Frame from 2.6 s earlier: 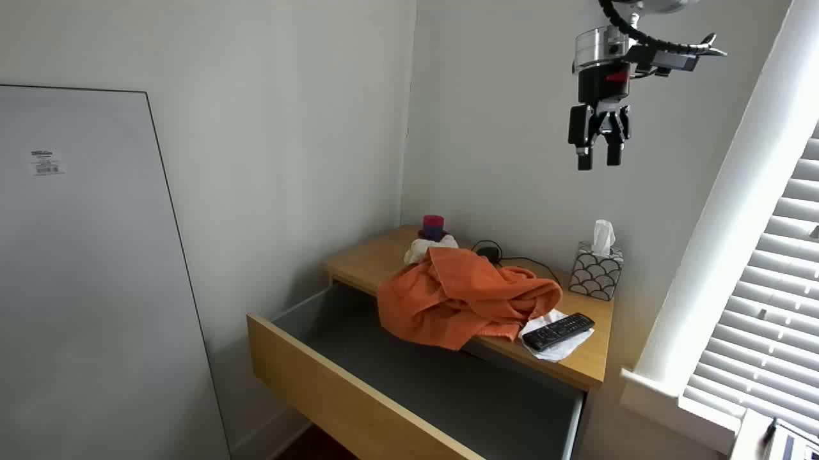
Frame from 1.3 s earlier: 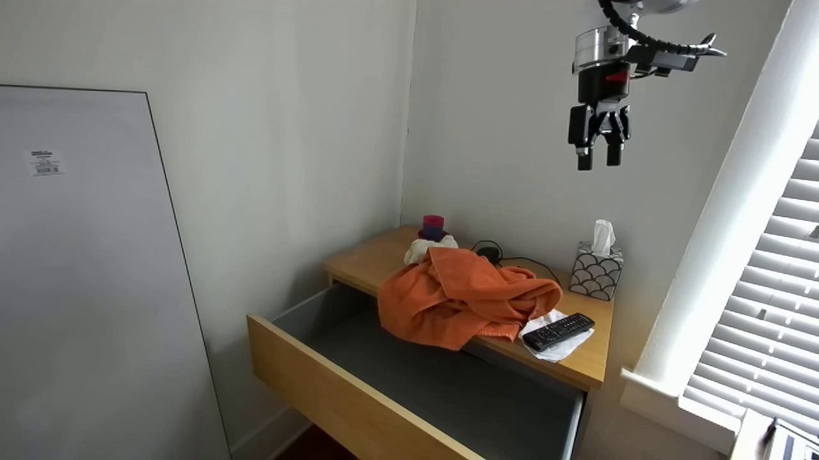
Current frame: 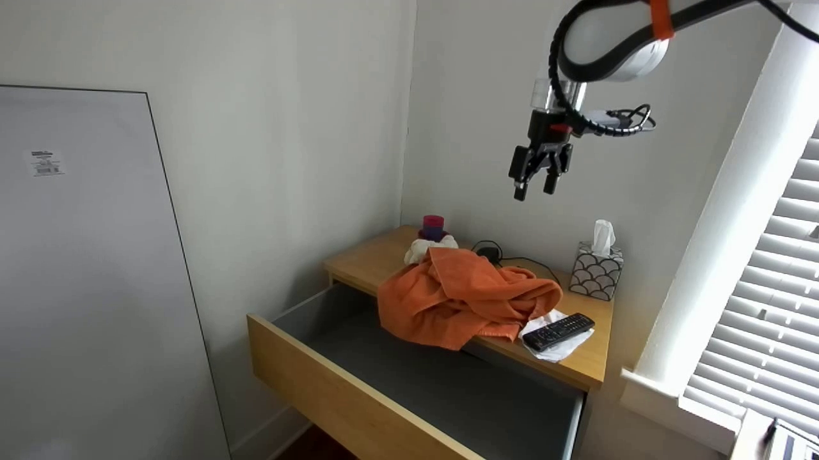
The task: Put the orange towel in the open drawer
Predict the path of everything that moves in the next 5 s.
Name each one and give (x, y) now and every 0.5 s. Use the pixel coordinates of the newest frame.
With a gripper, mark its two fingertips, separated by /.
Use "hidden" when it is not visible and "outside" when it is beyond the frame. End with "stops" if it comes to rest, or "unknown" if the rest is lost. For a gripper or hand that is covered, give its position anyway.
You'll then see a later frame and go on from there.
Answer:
orange towel: (461, 298) (461, 298) (461, 298) (461, 298) (461, 298) (457, 291) (453, 284) (449, 276) (430, 270) (431, 272) (388, 266)
gripper: (549, 192)/(522, 198) (534, 243)/(506, 253) (515, 273)/(488, 287) (513, 275)/(497, 299) (513, 279)/(506, 300) (504, 286)/(503, 290) (479, 248)/(479, 249) (432, 181)/(431, 181) (398, 164)/(397, 164) (397, 166)/(396, 166) (318, 124)/(317, 124)

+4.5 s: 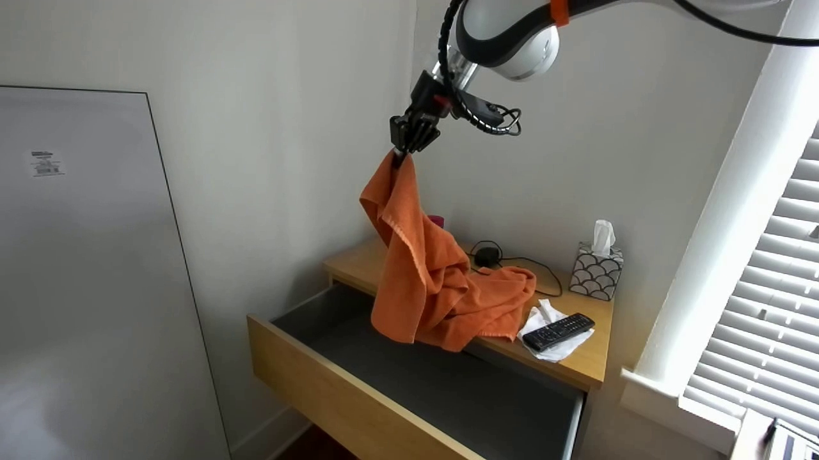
orange towel: (434, 272) (391, 266) (320, 240) (289, 246) (284, 276) (326, 301) (344, 322) (374, 341) (404, 349) (406, 353) (417, 372)
gripper: (397, 166)/(396, 166) (326, 128)/(324, 128) (233, 56)/(231, 55) outside (254, 78)/(252, 78) (321, 128)/(320, 128) (369, 186)/(368, 186) (439, 253)/(438, 253) (446, 257)/(445, 258) (450, 264)/(449, 265) (494, 312)/(493, 313)

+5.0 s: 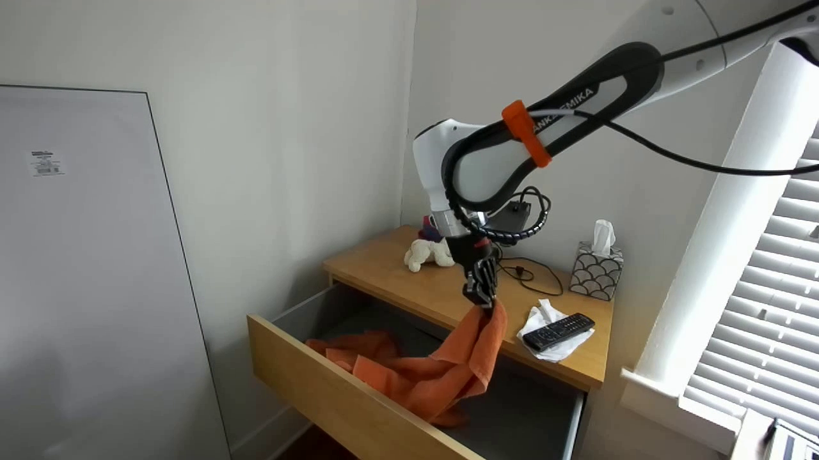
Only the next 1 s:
orange towel: (417, 372) (410, 398) (411, 400)
gripper: (494, 312)/(493, 313) (495, 301)/(488, 316) (481, 226)/(463, 240)

